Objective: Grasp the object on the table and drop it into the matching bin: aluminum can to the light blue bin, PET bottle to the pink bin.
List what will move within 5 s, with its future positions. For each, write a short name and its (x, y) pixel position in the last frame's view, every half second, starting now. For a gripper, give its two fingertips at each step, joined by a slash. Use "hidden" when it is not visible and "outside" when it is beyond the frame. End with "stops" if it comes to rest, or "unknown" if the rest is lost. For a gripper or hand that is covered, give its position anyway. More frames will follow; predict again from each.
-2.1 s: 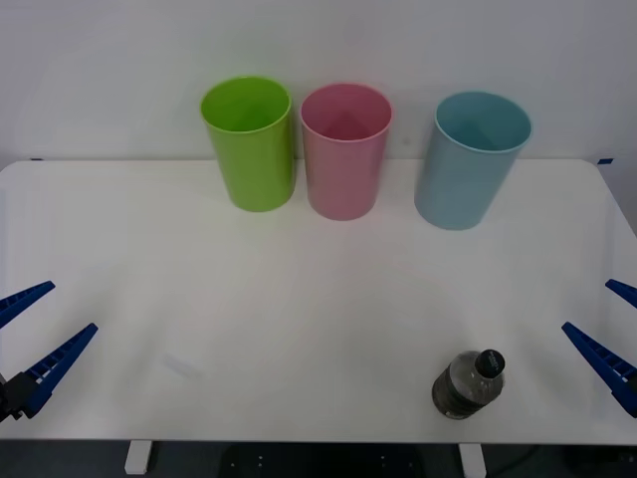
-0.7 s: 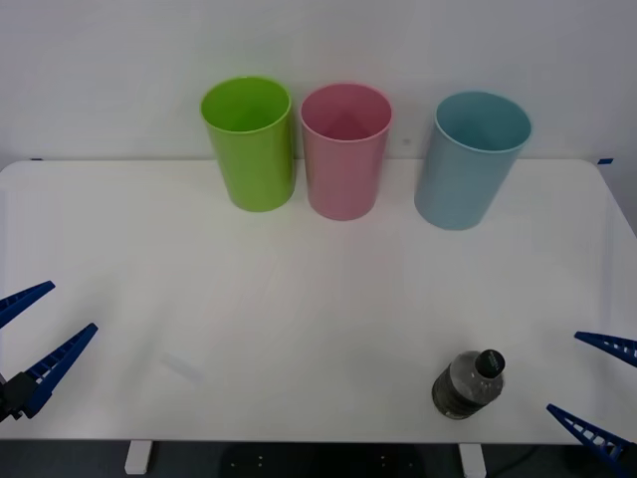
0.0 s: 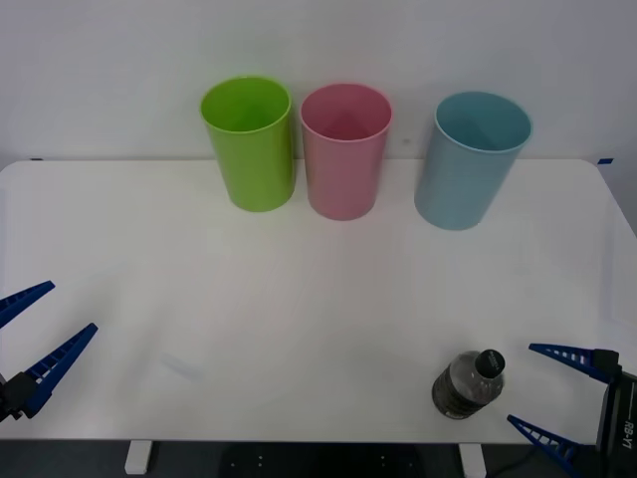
PET bottle with black cap and dark label: (469, 384) (469, 384) (469, 384) (468, 385) (466, 384) (467, 366) (472, 330) (475, 276) (475, 213) (463, 145) (424, 89)
robot's right gripper: (515, 416)/(534, 350) (476, 417)/(496, 354) (442, 415)/(465, 352) (428, 411)/(452, 349) (435, 388)/(445, 364) (441, 370)/(447, 354) (442, 331)/(449, 318) (443, 281)/(452, 269) (441, 214)/(450, 204) (430, 145)/(441, 136) (394, 90)/(407, 83)

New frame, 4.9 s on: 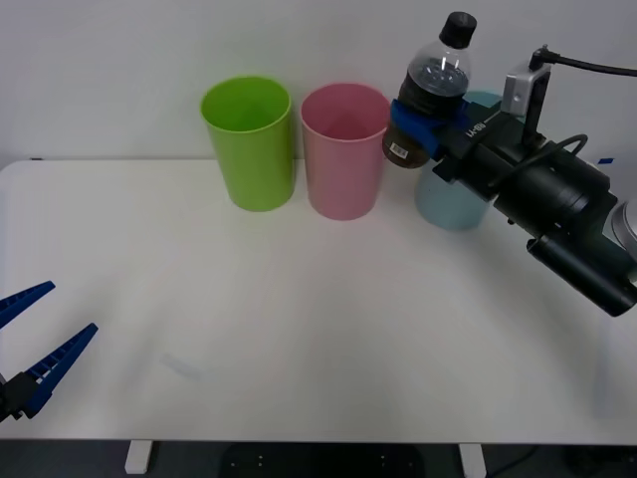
PET bottle with black cap and dark label: (429, 94) (394, 59) (361, 45) (351, 83) (341, 122) (334, 147) hidden hidden hidden hidden hidden
robot's right gripper: (398, 96)/(411, 89) (366, 57)/(379, 51) (338, 43)/(352, 39) (332, 41)/(347, 38) (317, 44)/(363, 35) (320, 48)/(376, 36) (346, 71)/(402, 50) (392, 118)/(441, 85) (441, 181)/(488, 135) (485, 246)/(523, 192) (523, 304)/(558, 250)

